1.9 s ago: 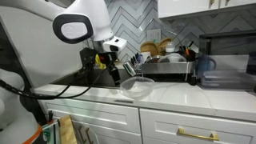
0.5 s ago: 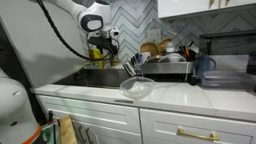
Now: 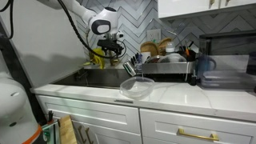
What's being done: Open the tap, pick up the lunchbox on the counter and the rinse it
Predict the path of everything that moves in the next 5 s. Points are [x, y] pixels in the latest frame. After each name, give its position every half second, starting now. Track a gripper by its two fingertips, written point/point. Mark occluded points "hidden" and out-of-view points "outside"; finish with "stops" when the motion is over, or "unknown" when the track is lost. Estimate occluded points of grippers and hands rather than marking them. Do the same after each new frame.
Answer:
gripper: [117, 58]/[107, 55] [117, 57]/[107, 55] [118, 52]/[109, 51] [121, 52]/[112, 52] [123, 52]/[114, 52] [124, 53]/[116, 52] [125, 53]/[116, 53] stops

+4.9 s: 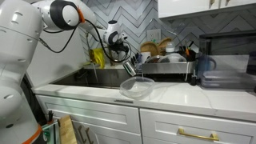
gripper: [126, 54]/[118, 54] [126, 54]/[118, 53] [122, 51]/[113, 49] [119, 46]/[108, 44] [119, 44]/[107, 42] [120, 45]/[108, 43] [131, 47]/[117, 45] [138, 56]/[122, 51] [140, 60]/[123, 54] [152, 83]/[135, 76] [158, 93]/[143, 84]

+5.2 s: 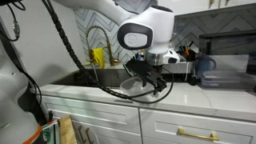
clear plastic lunchbox: [137, 88] [135, 88] [126, 82] [111, 72] [99, 63] [92, 62] [86, 63] [82, 66] [86, 71] [91, 72] [93, 71]
gripper: [155, 94]/[144, 87] [148, 94]/[145, 92] [140, 90]/[139, 89] [126, 76]/[125, 75] [112, 67]/[111, 66] [108, 66]/[108, 65] [103, 67]/[102, 66] [93, 69]/[93, 69] [97, 74]/[96, 73] [100, 75]/[99, 75] [102, 74]/[101, 73]

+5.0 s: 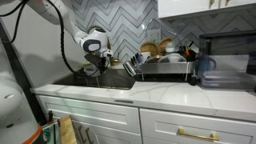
clear plastic lunchbox: [93, 71] [94, 70] [94, 71] [95, 72] [99, 75] [103, 70] [106, 63] [111, 58] [117, 53] [119, 56] [116, 59]
gripper: [102, 74]/[101, 73] [101, 74]/[101, 73] [101, 74]/[101, 74] [103, 75]/[103, 75] [108, 78]/[107, 78] [113, 67]/[112, 68] [115, 56]/[114, 57] [116, 47]/[116, 48] [119, 39]/[119, 39] [124, 47]/[123, 47] [122, 51]/[122, 52]

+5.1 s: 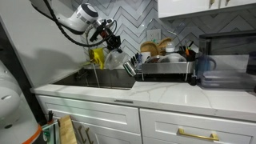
clear plastic lunchbox: [115, 59] [112, 59] [109, 59] [115, 65] [122, 71] [131, 84] [135, 89] [137, 92] stops
gripper: [122, 52]/[121, 53] [121, 53]/[120, 53] [120, 55]/[119, 55] [126, 60]/[125, 60] [136, 70]/[135, 70] [146, 82]/[145, 81] [150, 90]/[149, 89] [156, 92]/[148, 89] [160, 76]/[146, 72] [140, 50]/[130, 49] [121, 44]/[113, 44]

